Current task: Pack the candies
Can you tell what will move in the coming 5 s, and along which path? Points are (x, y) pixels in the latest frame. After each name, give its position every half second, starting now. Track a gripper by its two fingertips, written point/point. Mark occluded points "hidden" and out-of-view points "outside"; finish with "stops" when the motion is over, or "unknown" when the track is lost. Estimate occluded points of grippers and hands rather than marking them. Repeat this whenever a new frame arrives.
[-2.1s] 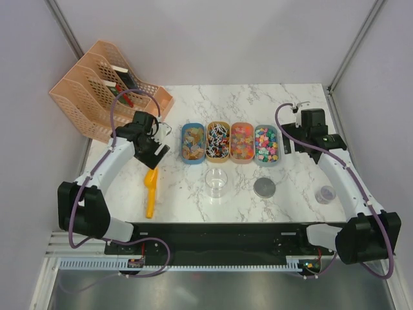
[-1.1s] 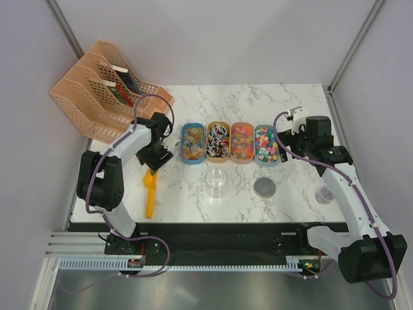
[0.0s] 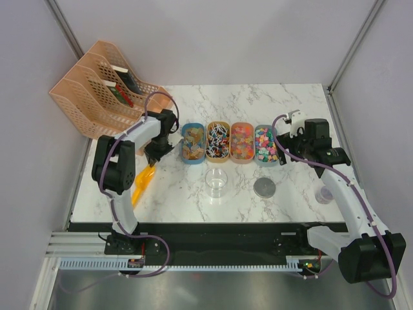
yellow plastic scoop: (143, 185) (164, 137) (201, 115) (227, 102) (227, 103) (226, 103) (227, 104) (227, 105) (227, 107) (226, 108) (241, 119)
robot's left gripper: (151, 165)/(151, 165) (170, 113)/(170, 113) (198, 92)/(198, 92) (213, 85)/(213, 85) (209, 86)/(209, 86) (209, 88)/(209, 88) (209, 88)/(209, 88) (209, 90)/(209, 90) (208, 93)/(208, 93) (207, 95)/(209, 91) (196, 92)/(204, 88)
robot's right gripper: (278, 155)/(299, 146) (278, 131)/(300, 120) (269, 101)/(293, 90) (262, 104)/(284, 89) (238, 115)/(252, 101) (230, 121)/(241, 107) (231, 123)/(241, 110) (231, 122)/(241, 111) (232, 122)/(239, 113) (234, 119)/(238, 114) (249, 124)/(253, 120)

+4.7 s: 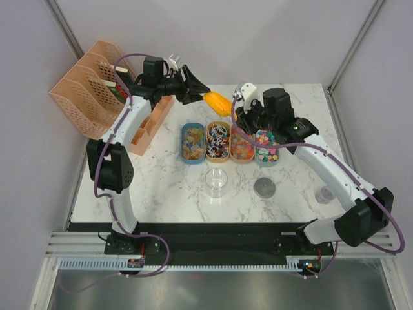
yellow plastic scoop: (226, 110) (255, 128) (274, 145) (283, 152) (291, 154) (299, 155) (301, 152) (300, 148) (295, 143) (290, 135) (287, 135)
blue tray of amber candies: (193, 143) (193, 143) (193, 143) (193, 143) (201, 145) (213, 148) stops
yellow tray of lollipops: (217, 141) (217, 141) (217, 141) (217, 141) (224, 141) (235, 141) stops
pink tray of gummy candies: (242, 143) (242, 143) (242, 143) (242, 143) (249, 142) (260, 140) stops
grey-blue tray of multicoloured star candies: (267, 145) (267, 145) (267, 145) (267, 145) (273, 144) (284, 142) (286, 141) (285, 139) (283, 136) (280, 131) (279, 129)
robot's left gripper: (203, 97)/(210, 90) (183, 95)/(191, 96) (178, 131)/(178, 131) (179, 148)/(179, 148) (185, 150)/(185, 150) (201, 156)/(201, 156) (199, 152)/(203, 155) (199, 151)/(203, 155) (198, 148)/(202, 152) (197, 146)/(201, 150) (196, 146)/(200, 150)
robot's right gripper: (237, 122)/(241, 117) (265, 135)/(269, 131) (278, 159)/(283, 157) (287, 160)/(292, 159) (293, 161)/(298, 160) (303, 163)/(308, 161) (306, 158)/(311, 155) (304, 156)/(310, 154) (300, 153)/(304, 151) (295, 143)/(300, 141) (292, 145)/(296, 143)

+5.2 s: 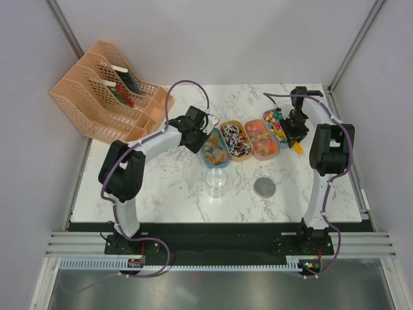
yellow plastic scoop: (286, 136) (284, 136) (283, 132) (269, 139) (248, 152) (245, 159) (241, 166) (239, 166) (239, 164) (239, 162) (239, 158)
robot's left gripper: (194, 146)/(199, 150) (190, 142)/(195, 147) (184, 131)/(191, 137) (171, 130)/(187, 142) (159, 141)/(178, 148) (152, 140)/(172, 145) stops
robot's right gripper: (290, 147)/(294, 146) (287, 148)/(291, 146) (286, 146)/(291, 144) (285, 155)/(288, 151) (264, 162)/(264, 156) (267, 169)/(265, 163) (264, 162)/(262, 156) (261, 159)/(258, 153) (262, 156)/(259, 150) (262, 154)/(259, 148) (262, 151)/(258, 145)

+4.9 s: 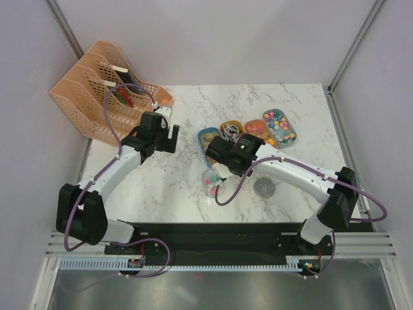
yellow plastic scoop: (239, 160) (239, 149) (231, 145) (234, 141) (244, 131) (280, 149) (280, 151) (275, 147) (270, 143) (268, 142) (266, 140)
robot's left gripper: (154, 140)/(173, 144) (176, 129)/(192, 134) (200, 137)/(205, 140) (206, 138)/(211, 140) (208, 129)/(217, 133) (194, 143)/(194, 143) (197, 154)/(197, 154) (203, 156)/(203, 156) (206, 157)/(206, 157) (206, 158)/(206, 158) (203, 159)/(207, 161)
robot's right gripper: (262, 151)/(258, 145) (265, 145)/(265, 139) (255, 148)/(255, 142) (248, 143)/(249, 137) (257, 136)/(260, 130) (288, 155)/(292, 151) (287, 157)/(291, 154) (284, 154)/(288, 151) (278, 152)/(282, 149) (275, 150)/(279, 147) (273, 148)/(277, 145)

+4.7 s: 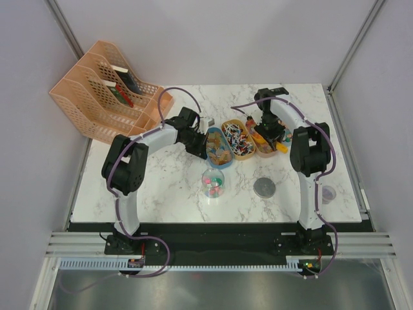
yellow plastic scoop: (267, 141) (266, 140) (265, 138) (265, 139) (268, 142) (269, 143) (265, 139) (260, 135) (242, 161) (238, 164) (237, 162)
robot's left gripper: (206, 158)/(206, 158) (200, 161)/(206, 163) (192, 152)/(200, 155) (188, 146)/(195, 149) (187, 145)/(194, 148) (188, 142)/(195, 146) (186, 141)/(194, 145) (178, 136)/(186, 140) (170, 138)/(178, 141) stops
robot's right gripper: (274, 150)/(278, 146) (273, 148)/(277, 145) (272, 148)/(276, 146) (271, 149)/(276, 147) (273, 151)/(277, 148) (277, 157)/(281, 155) (276, 158)/(280, 155) (276, 147)/(279, 142) (262, 162)/(261, 156) (257, 157)/(254, 151) (256, 157)/(253, 151)

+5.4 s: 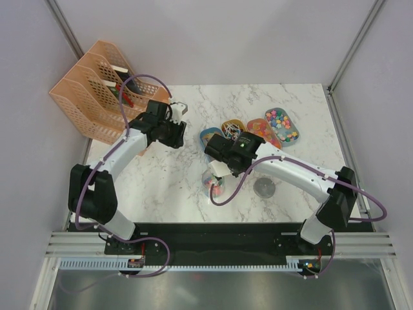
yellow plastic scoop: (237, 160) (229, 150) (226, 140) (249, 138) (266, 144) (268, 153) (268, 150) (266, 145) (263, 142) (260, 141) (257, 139)
blue tray of amber candies: (216, 148) (216, 148) (216, 148) (216, 148) (218, 148) (221, 148) (228, 149) stops
robot's left gripper: (174, 140)/(182, 144) (193, 134)/(193, 134) (198, 134)/(198, 134) (193, 124)/(193, 124) (192, 160)/(192, 160) (208, 157)/(208, 157) (218, 162)/(219, 163) (209, 162)/(215, 165) (200, 157)/(205, 160) (195, 149)/(201, 151) (196, 146)/(202, 148)
robot's right gripper: (258, 155)/(255, 149) (252, 155)/(253, 148) (235, 139)/(236, 132) (251, 135)/(253, 129) (276, 157)/(280, 153) (275, 160)/(279, 156) (274, 155)/(278, 151) (273, 151)/(277, 147) (261, 138)/(265, 134) (266, 142)/(269, 138) (264, 145)/(267, 141)

